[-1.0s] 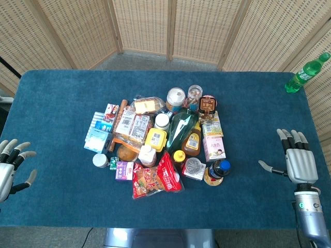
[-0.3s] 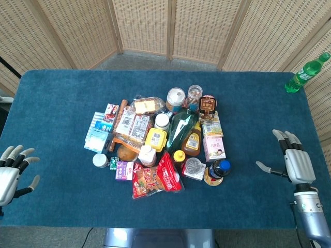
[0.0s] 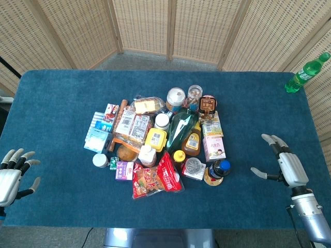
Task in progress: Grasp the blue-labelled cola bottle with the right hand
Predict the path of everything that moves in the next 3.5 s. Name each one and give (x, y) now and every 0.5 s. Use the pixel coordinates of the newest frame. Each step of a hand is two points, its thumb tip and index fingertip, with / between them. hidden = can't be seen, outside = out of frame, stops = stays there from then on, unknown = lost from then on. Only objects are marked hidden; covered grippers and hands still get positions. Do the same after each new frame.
blue-labelled cola bottle: (219, 169) (219, 169) (219, 169) (219, 169) (219, 169) (220, 168) (229, 163) (238, 149)
left robot hand: (39, 178)/(40, 162) (36, 176)/(37, 160) (36, 175)/(37, 159) (32, 176)/(32, 159) (27, 177)/(27, 161) (23, 177)/(23, 161) (25, 175)/(24, 159) (27, 174)/(27, 158)
right robot hand: (251, 168)/(262, 135) (241, 177)/(248, 143) (231, 182)/(237, 148) (221, 182)/(225, 148) (215, 181)/(219, 147) (214, 177)/(219, 142) (220, 172)/(226, 154) (230, 159)/(235, 140)

